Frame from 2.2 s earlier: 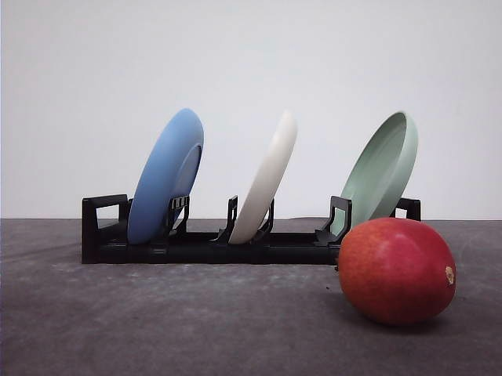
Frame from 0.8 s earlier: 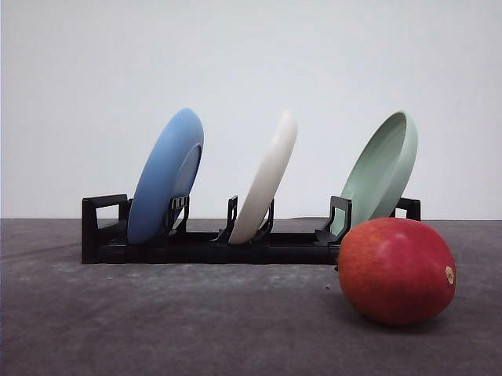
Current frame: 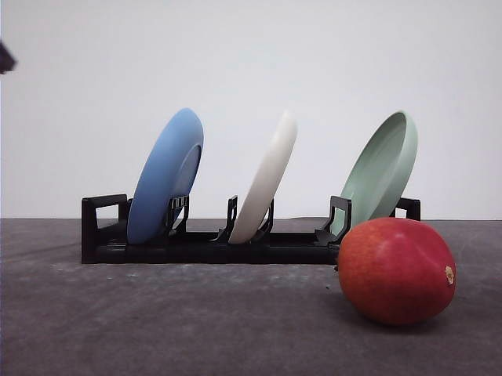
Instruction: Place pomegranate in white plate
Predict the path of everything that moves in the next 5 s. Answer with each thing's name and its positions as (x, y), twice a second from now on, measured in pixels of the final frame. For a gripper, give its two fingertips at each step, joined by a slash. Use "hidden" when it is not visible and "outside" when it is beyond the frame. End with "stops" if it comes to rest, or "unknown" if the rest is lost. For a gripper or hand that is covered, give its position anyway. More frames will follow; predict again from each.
white plate: (264, 177) (264, 177) (264, 177) (264, 177) (264, 177) (264, 177) (263, 176) (259, 154) (231, 94) (220, 73) (200, 91)
robot's left gripper: (20, 68)/(21, 67) (62, 71)/(85, 56) (130, 44)/(148, 25) (206, 104)/(231, 99) (269, 135)/(296, 134) (287, 155)/(311, 155) (296, 156)/(300, 156) (292, 118)/(293, 117) (283, 33)/(284, 32) outside outside
robot's right gripper: outside (491, 32)/outside stops

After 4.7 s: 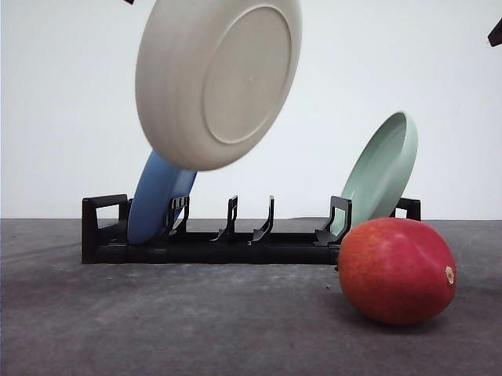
white plate: (219, 69) (187, 106) (169, 211) (185, 275) (188, 300) stops
robot's left gripper: outside (272, 30)/(273, 30) (268, 167)/(269, 167) (291, 277)/(293, 279) (263, 291)/(290, 312) (161, 163)/(185, 148) (15, 140)/(43, 129) (7, 138)/(35, 129) stops
robot's right gripper: (491, 31)/outside (491, 31)/outside (491, 31)/outside (491, 31)/outside (491, 31)/outside (491, 31)/outside (471, 23)/outside (395, 97)/(439, 123) (337, 192)/(401, 215) (340, 258)/(406, 273) (353, 249)/(407, 260)

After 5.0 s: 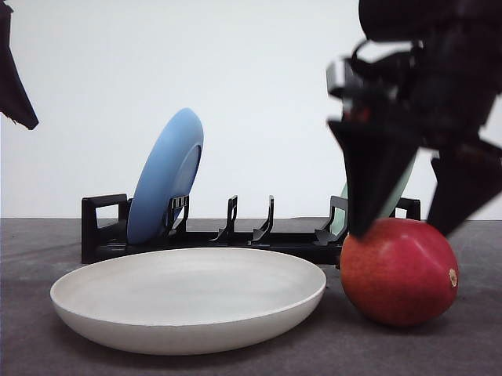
red pomegranate: (399, 272) (399, 272) (406, 271) (402, 271) (332, 267) (262, 264) (218, 262) (214, 262) (213, 261) stops
robot's left gripper: (9, 138)/(36, 128) (13, 134)/(40, 124) (13, 134)/(40, 124) (13, 133)/(40, 124) (19, 128)/(45, 119) (19, 128)/(45, 119) (19, 128)/(45, 119) (19, 128)/(45, 119) (19, 128)/(45, 119) (17, 131)/(43, 120) (30, 125)/(31, 125)
robot's right gripper: (353, 249)/(407, 260) (340, 204)/(395, 216) (340, 279)/(395, 283) (362, 276)/(405, 279) (245, 193)/(287, 202) (175, 257)/(222, 258) (156, 269)/(216, 270) (170, 198)/(223, 208) (338, 163)/(378, 184) (428, 157)/(473, 177) (448, 160)/(450, 161)

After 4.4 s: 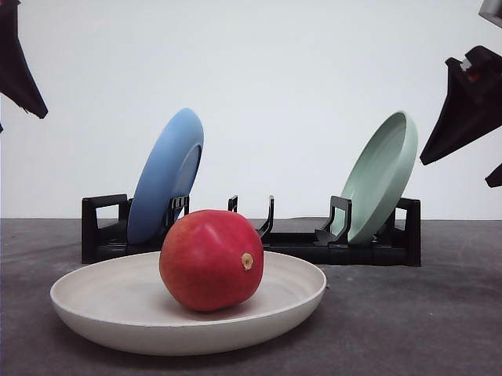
robot's left gripper: (18, 129)/(46, 118) (30, 125)/(31, 125) (29, 120)/(30, 120) outside outside outside stops
robot's right gripper: (427, 158)/(476, 178) (449, 162)/(451, 163) (448, 160)/(450, 161) (448, 160)/(450, 161) (448, 160)/(450, 161) (448, 160)/(450, 161) (448, 160)/(450, 161) outside outside outside outside

